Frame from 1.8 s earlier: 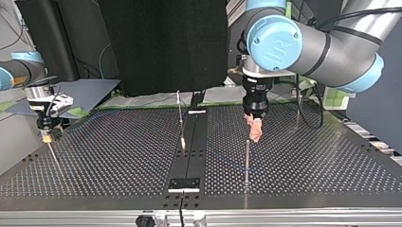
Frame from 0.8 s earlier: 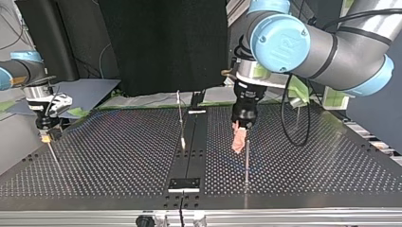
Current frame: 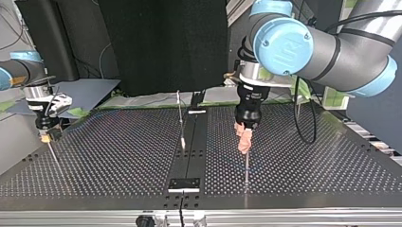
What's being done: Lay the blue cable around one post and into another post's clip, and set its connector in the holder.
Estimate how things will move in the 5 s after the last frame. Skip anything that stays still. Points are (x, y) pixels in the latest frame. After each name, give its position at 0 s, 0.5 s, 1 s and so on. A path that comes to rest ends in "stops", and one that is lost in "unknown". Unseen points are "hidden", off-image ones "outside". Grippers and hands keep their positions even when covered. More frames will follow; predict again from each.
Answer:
robot's left gripper: (243, 132) (244, 132) (252, 129) (258, 126) (259, 126) (261, 127) (261, 126) (256, 118) (251, 109) (246, 99) (243, 87)

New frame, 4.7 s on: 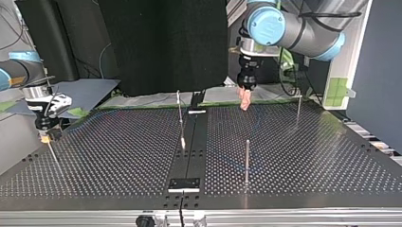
robot's left gripper: (244, 94) (243, 83) (242, 72) (241, 76) (243, 81) (243, 86) stops

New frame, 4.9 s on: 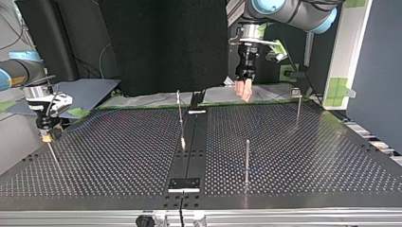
robot's right gripper: (52, 134) (54, 134) (55, 134) (56, 134) (58, 134) (58, 134) (60, 134) (63, 134) (66, 134) (69, 131) (68, 131)

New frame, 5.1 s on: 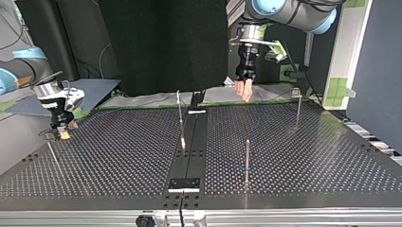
robot's left gripper: (243, 88) (243, 89) (242, 87) (241, 76) (242, 70) (240, 68) (240, 67) (245, 66) stops
robot's right gripper: (69, 130) (70, 127) (78, 124) (104, 114) (122, 107) (142, 97) (158, 88) (171, 78) (183, 65) (179, 62) (168, 69)

